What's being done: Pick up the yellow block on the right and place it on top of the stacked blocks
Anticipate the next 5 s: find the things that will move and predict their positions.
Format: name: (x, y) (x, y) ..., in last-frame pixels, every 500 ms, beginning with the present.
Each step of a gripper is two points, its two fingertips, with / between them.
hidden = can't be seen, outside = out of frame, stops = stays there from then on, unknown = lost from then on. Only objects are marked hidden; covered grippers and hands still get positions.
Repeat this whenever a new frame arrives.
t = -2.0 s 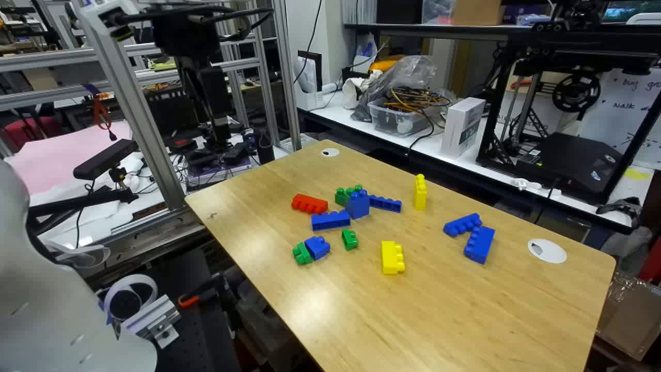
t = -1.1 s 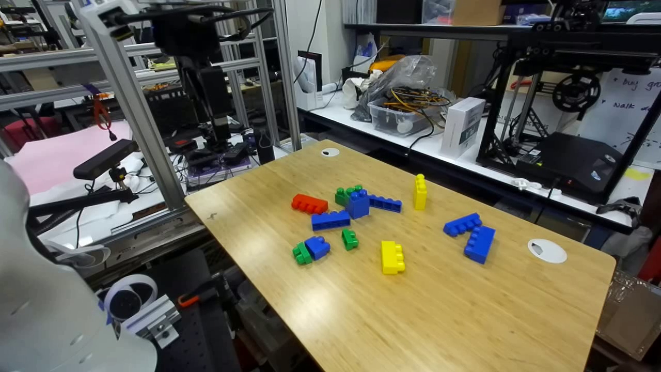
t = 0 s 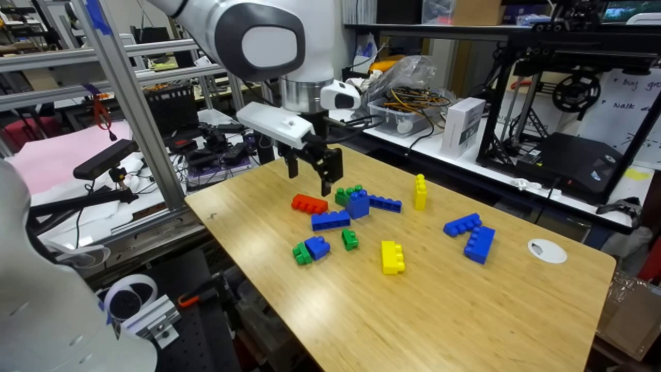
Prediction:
gripper: (327, 193)/(296, 177) (354, 206)/(322, 192) (354, 207)/(321, 194) (371, 234)/(340, 218) (392, 245)/(359, 233) (399, 247)/(365, 237) (399, 247)/(365, 237) (401, 248)/(367, 239) (405, 260)/(372, 256) (414, 259)/(381, 258) (421, 261)/(387, 260)

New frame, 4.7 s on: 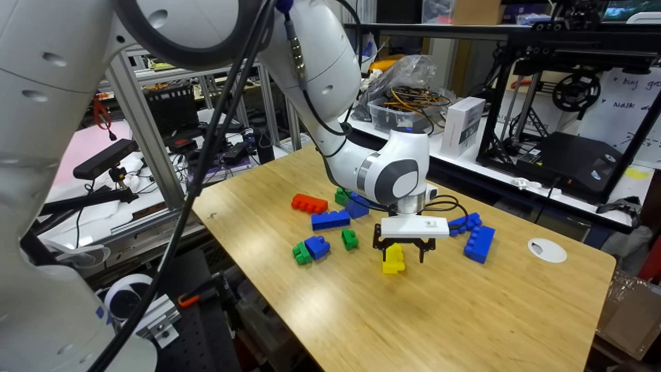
yellow three-stud block: (393, 257) (393, 257) (393, 257) (393, 257) (393, 257) (393, 257) (393, 257) (394, 247) (395, 230) (396, 213) (392, 200)
gripper: (420, 260)/(386, 260) (415, 258)/(382, 256) (408, 260)/(376, 257) (403, 259)/(372, 256) (404, 259)/(374, 258) (409, 263)/(377, 262) (405, 267)/(383, 266) (406, 269)/(385, 266) (401, 269)/(381, 263) (410, 228)/(389, 224) (402, 207)/(381, 208)

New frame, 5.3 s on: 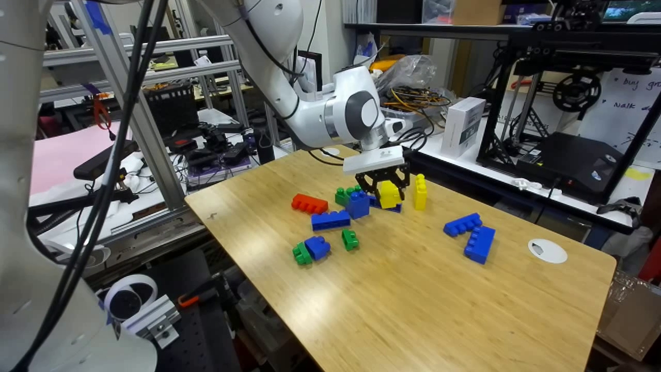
yellow three-stud block: (388, 193) (375, 185) (362, 178) (361, 179) (360, 180) (357, 176) (349, 163) (341, 150) (338, 146) (343, 159) (346, 167)
gripper: (401, 197)/(381, 201) (389, 181)/(370, 188) (375, 176)/(357, 186) (371, 179)/(353, 189) (371, 179)/(353, 189) (371, 179)/(353, 189) (367, 162)/(350, 173) (345, 134)/(333, 147) (343, 140)/(332, 155) (349, 153)/(338, 168) (356, 159)/(346, 174)

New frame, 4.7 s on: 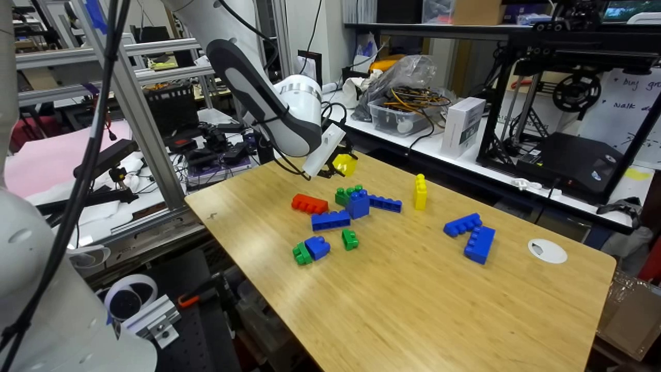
yellow three-stud block: (345, 164) (348, 169) (350, 175) (353, 179) (355, 180) (357, 182) (361, 183) stops
gripper: (352, 159)/(341, 174) (356, 161)/(346, 177) (357, 173)/(348, 189) (358, 171)/(350, 187) (358, 171)/(349, 187) (364, 174)/(356, 191) stops

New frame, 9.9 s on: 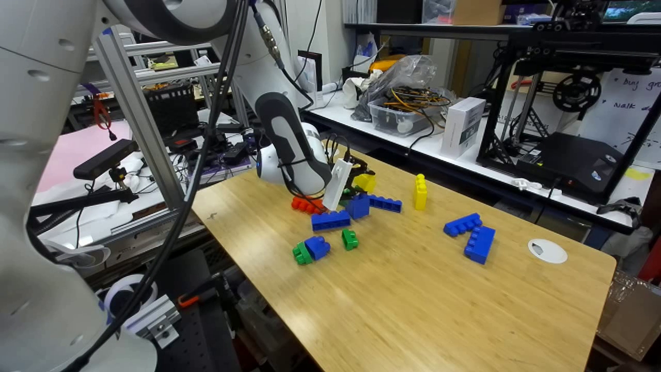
gripper: (370, 175)/(363, 191) (372, 177)/(366, 193) (370, 183)/(364, 199) (370, 181)/(365, 197) (361, 178)/(357, 194) (361, 179)/(358, 195) (364, 178)/(362, 194) (364, 178)/(362, 194) (356, 170)/(355, 186) (357, 171)/(356, 188) (362, 174)/(361, 191)

